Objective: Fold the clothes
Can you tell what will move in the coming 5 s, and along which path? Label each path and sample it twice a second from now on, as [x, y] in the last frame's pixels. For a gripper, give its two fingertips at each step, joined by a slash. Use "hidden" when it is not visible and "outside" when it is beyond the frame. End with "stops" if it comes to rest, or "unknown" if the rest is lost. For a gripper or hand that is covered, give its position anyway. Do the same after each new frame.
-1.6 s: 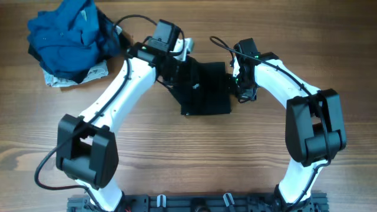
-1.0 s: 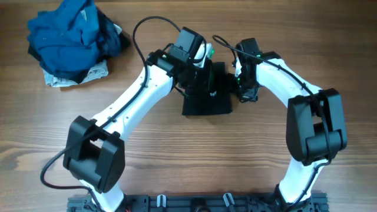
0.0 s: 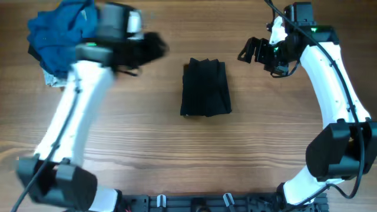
black garment: [205, 88] [205, 88] [205, 88] [205, 88] [205, 88] [205, 88] [210, 85] [216, 82] [221, 80] stops
robot's left gripper: [146, 58]/[164, 50] [115, 79]/[135, 64] stops
robot's right gripper: [238, 58]/[262, 67] [211, 77]/[235, 81] [215, 83]/[229, 85] [220, 86]/[220, 86] [223, 83]/[224, 83] [219, 81]/[230, 82] [215, 89]/[216, 89] [226, 74]/[226, 74] [236, 73]/[237, 73] [235, 79]/[240, 80] [241, 52]/[245, 52]

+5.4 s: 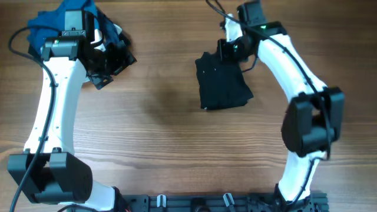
robot's left gripper: [114, 81]/[136, 64] [114, 82]/[136, 65] [114, 82]/[136, 65] [114, 82]/[136, 65] [114, 82]/[136, 65] [114, 82]/[136, 65] [120, 82]/[143, 66] [125, 78]/[149, 64] [125, 80]/[150, 64] [162, 80]/[186, 70] [189, 84]/[209, 75]
robot's right gripper: [213, 59]/[213, 59] [205, 74]/[206, 74] [220, 67]/[221, 67] [216, 98]/[217, 99] [226, 61]/[227, 61] [213, 63]/[214, 64] [222, 53]/[225, 56] [222, 93]/[223, 94] [221, 86]/[225, 90] [257, 58]/[278, 70] [268, 64]/[291, 76]

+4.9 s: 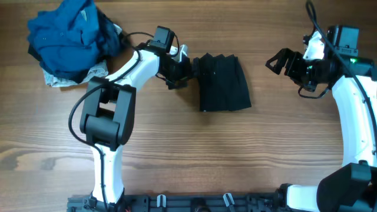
black garment: [223, 83] [224, 83] [234, 84] [235, 84] [236, 84] [236, 84] [238, 84] [237, 82] [222, 65] [179, 22] [118, 13]
robot's left gripper: [187, 84]/[207, 76] [204, 86]/[222, 79] [217, 86]/[235, 79] [218, 86]/[235, 80] [220, 86]/[238, 81] [220, 86]/[239, 80] [225, 84]/[241, 80] [231, 83]/[234, 82] [214, 64]/[218, 62] [167, 17]/[170, 15] outside
robot's right gripper: [268, 64]/[291, 76] [269, 63]/[292, 75] [266, 64]/[285, 75] [269, 80]/[269, 80] [259, 82]/[260, 82] [252, 81]/[252, 82] [251, 82]/[251, 82] [248, 80]/[254, 83] [248, 75]/[263, 85] [248, 76]/[263, 86] [248, 79]/[263, 90]

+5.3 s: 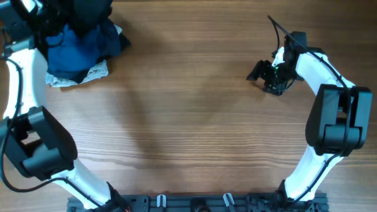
black garment: [85, 8] [77, 18] [72, 24] [71, 25] [69, 26] [67, 26] [68, 26] [68, 26] [68, 26] [66, 27] [65, 27]
robot's left gripper: [70, 4]/[72, 0] [67, 20]/[69, 16] [61, 41]/[72, 19] [62, 58]/[72, 34] [43, 46]/[55, 22] [46, 7]/[46, 7] [61, 12]/[61, 12] [76, 9]/[77, 9] outside outside [44, 3]/[45, 3]

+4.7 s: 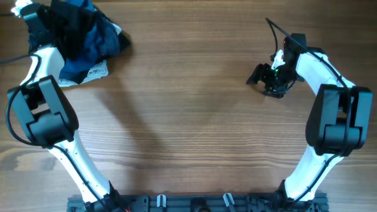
robot's left gripper: [46, 15]/[46, 15] outside [76, 16]/[79, 14] outside [71, 65]/[103, 47] [131, 87]/[162, 81] stops
robot's right gripper: [248, 84]/[264, 94] [248, 84]/[264, 94] [248, 84]/[264, 94] [258, 75]/[276, 85] [279, 88]/[301, 99] [288, 111]/[320, 124] [288, 110]/[320, 123] [288, 110]/[320, 123] [288, 97]/[324, 99] [272, 104]/[305, 100] [270, 107]/[303, 102]

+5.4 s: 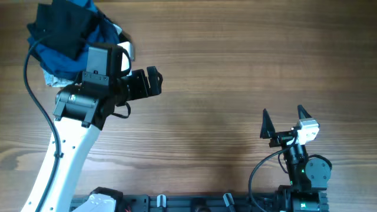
robot's left gripper: [131, 86]/[162, 81] [131, 86]/[162, 81] [131, 87]/[162, 81] [129, 95]/[159, 95] [113, 113]/[142, 114] [113, 110]/[144, 117] [102, 114]/[132, 113] [97, 115]/[126, 112] stops

